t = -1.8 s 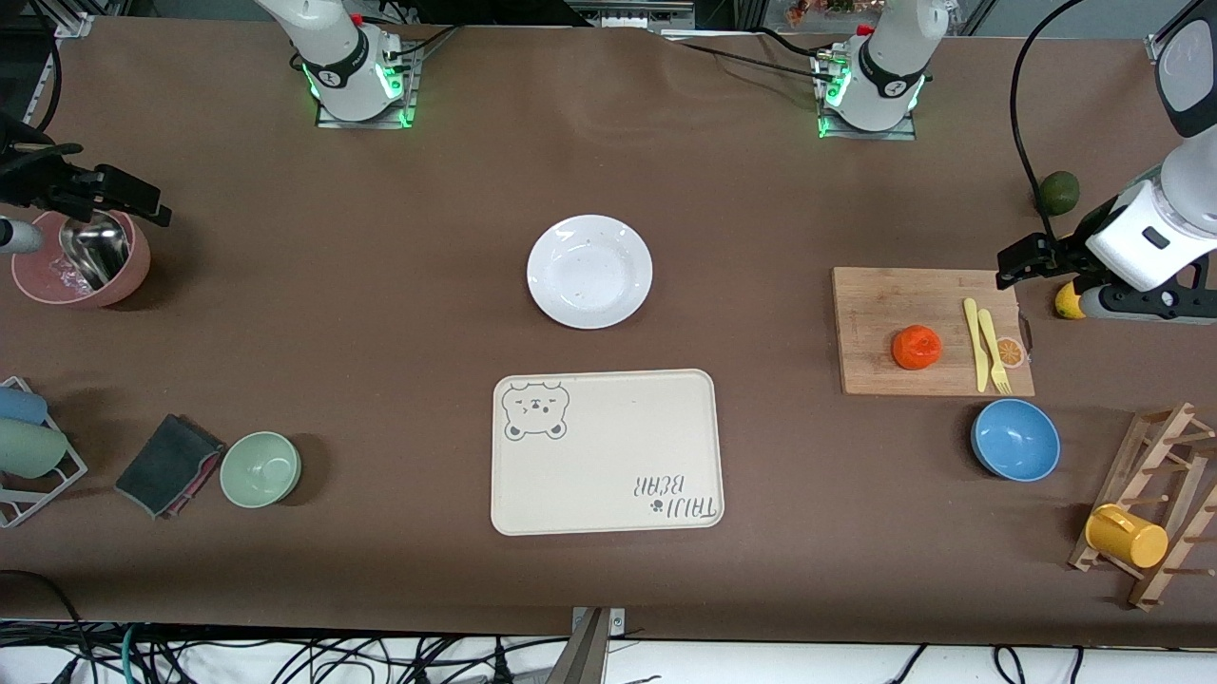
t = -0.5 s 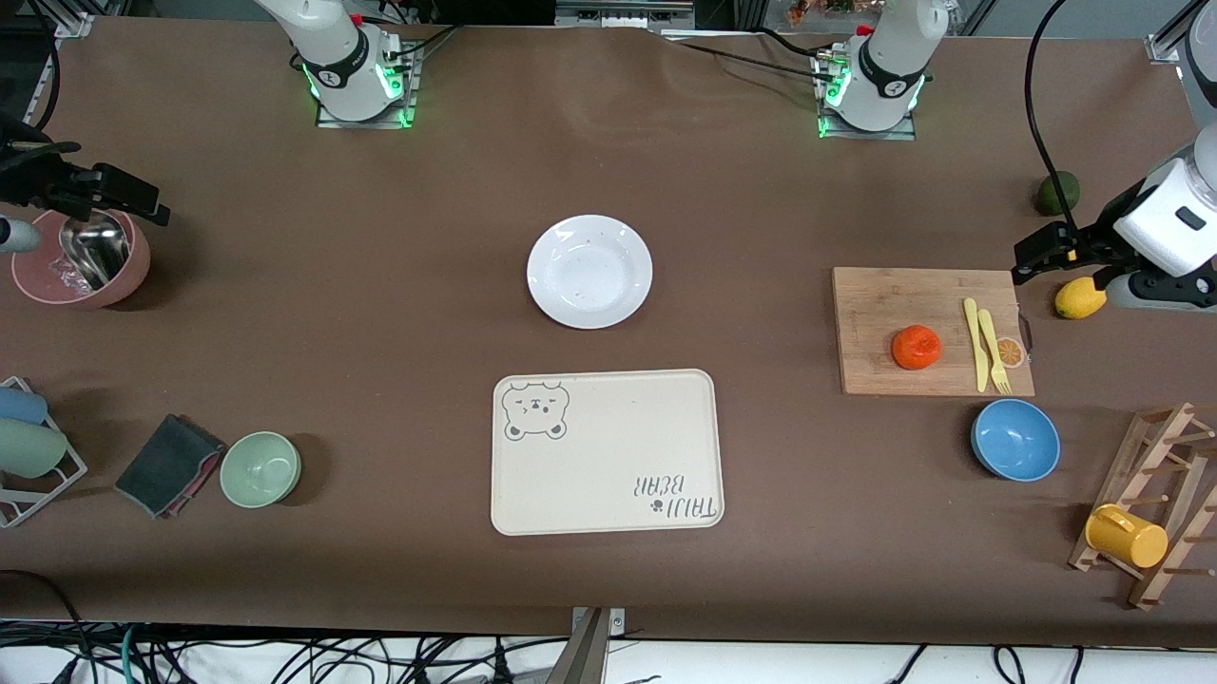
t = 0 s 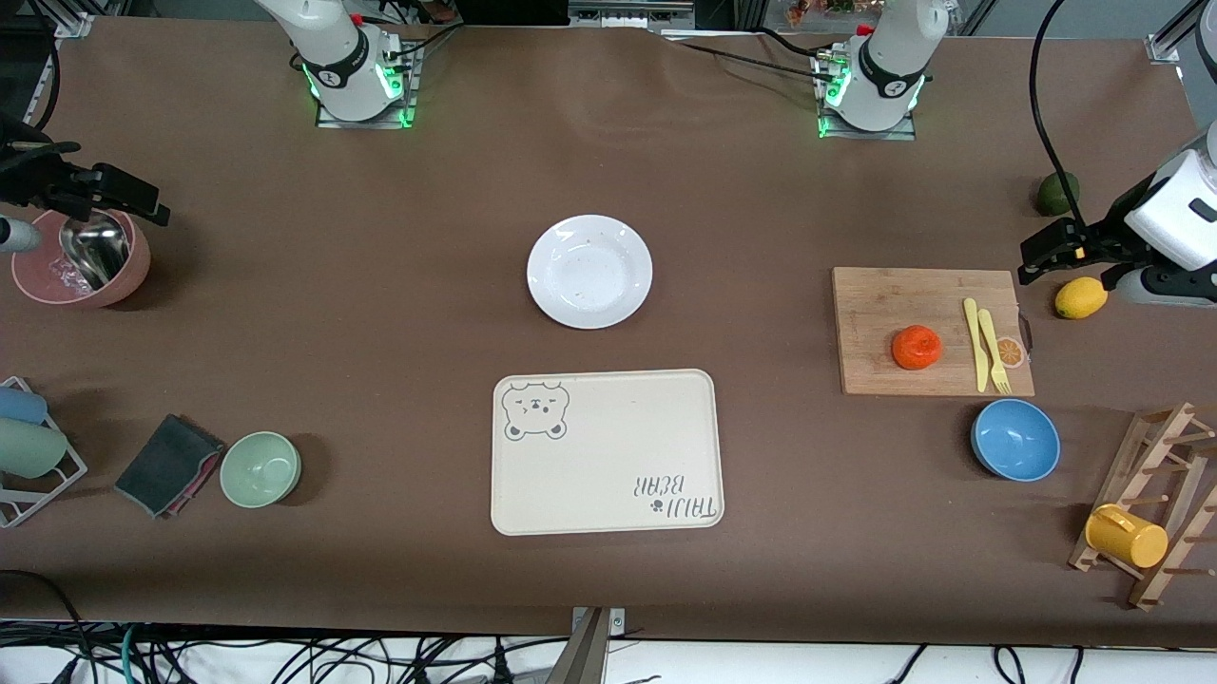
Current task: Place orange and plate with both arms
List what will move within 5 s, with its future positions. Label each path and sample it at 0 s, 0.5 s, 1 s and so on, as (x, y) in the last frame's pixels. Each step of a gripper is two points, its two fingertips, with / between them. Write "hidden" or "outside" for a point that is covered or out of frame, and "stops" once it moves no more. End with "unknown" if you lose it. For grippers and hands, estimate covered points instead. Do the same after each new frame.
orange: (917, 348) (917, 348) (917, 348) (917, 348) (917, 348) (917, 348) (916, 348) (915, 348) (911, 351) (855, 338) (699, 289)
robot's left gripper: (1024, 277)/(1100, 282) (1023, 276)/(1099, 281) (1028, 277)/(1105, 281) (1029, 275)/(1106, 279) (1004, 285)/(1076, 289) (959, 343)/(1016, 343) (933, 366)/(987, 367) (895, 357)/(944, 358) (892, 348)/(931, 348) (842, 358)/(881, 354) (661, 289)/(699, 281)

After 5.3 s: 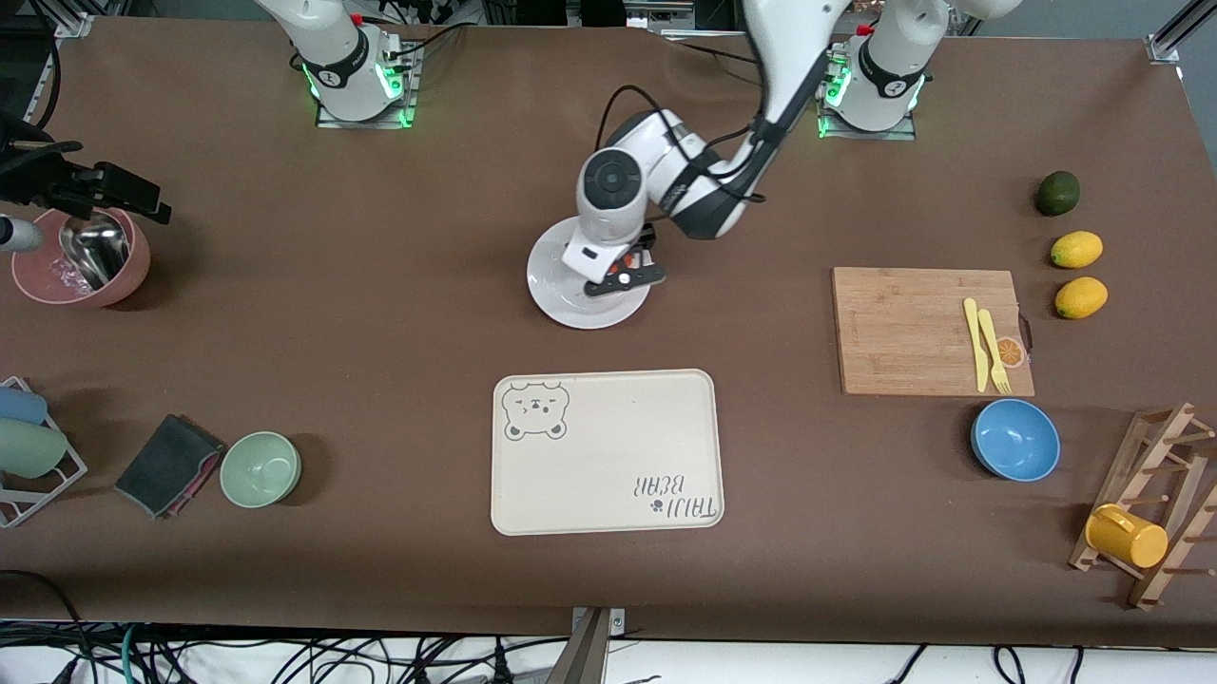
orange: (618, 258) hidden hidden (588, 243) stops
robot's left gripper: (593, 261)/(629, 252) (559, 265)/(603, 254) (585, 281)/(633, 264) (721, 320)/(774, 300) (877, 344)/(933, 337) (944, 354)/(1005, 354) (988, 329)/(1059, 330) (972, 308)/(1039, 310) (1007, 246)/(1084, 255) (1004, 228)/(1080, 238) (1005, 236)/(1081, 246)
robot's right gripper: (93, 213)/(165, 216) (93, 213)/(165, 216) (93, 213)/(164, 216) (93, 213)/(164, 216) (93, 213)/(164, 216) (121, 235)/(188, 239) (191, 227)/(252, 217) (293, 273)/(342, 261) (431, 294)/(467, 286) (493, 281)/(521, 266) (518, 285)/(541, 271)

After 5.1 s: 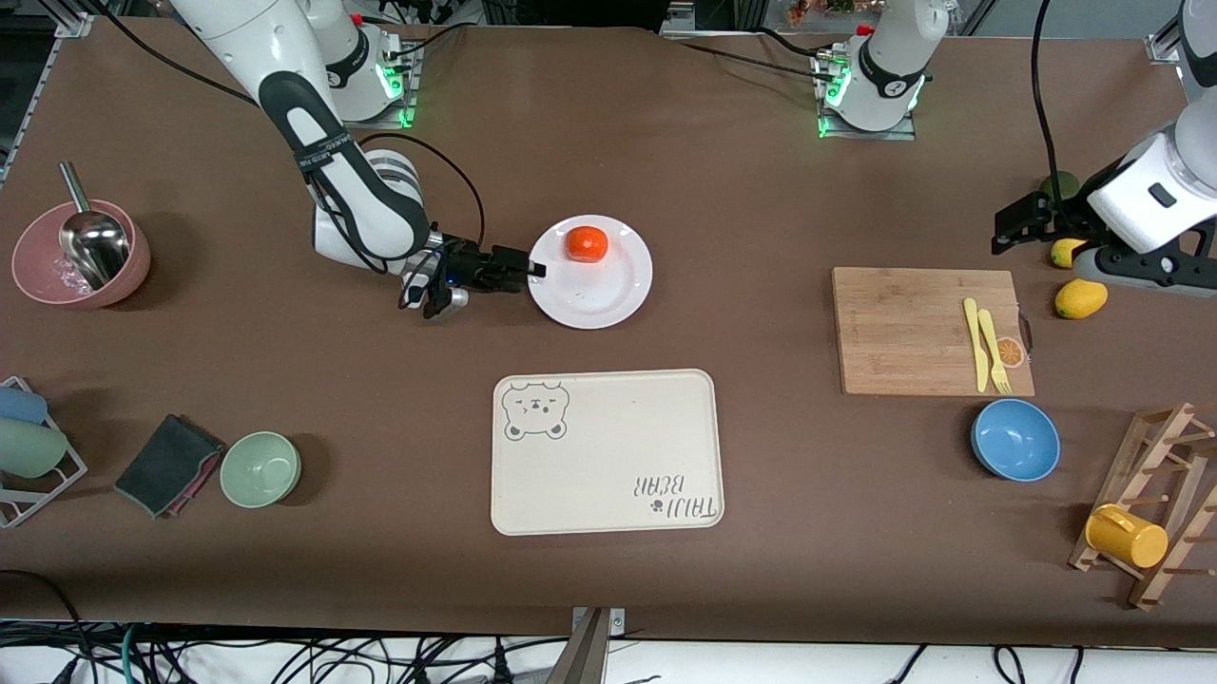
orange: (588, 243) (588, 243) (590, 243) (588, 285) (585, 338) (594, 377) (601, 405) (607, 432) (612, 456) stops
white plate: (590, 272) (590, 272) (592, 270) (593, 293) (592, 325) (588, 366) (591, 395) (594, 423) (597, 448) stops
robot's right gripper: (523, 285)/(545, 271) (529, 287)/(548, 275) (542, 283)/(551, 279) (547, 285)/(548, 284) (538, 332)/(539, 331) (532, 375)/(533, 375) (516, 430)/(517, 430) (545, 445)/(546, 445) (520, 455)/(533, 452) (460, 417)/(488, 401) (342, 333)/(375, 299)

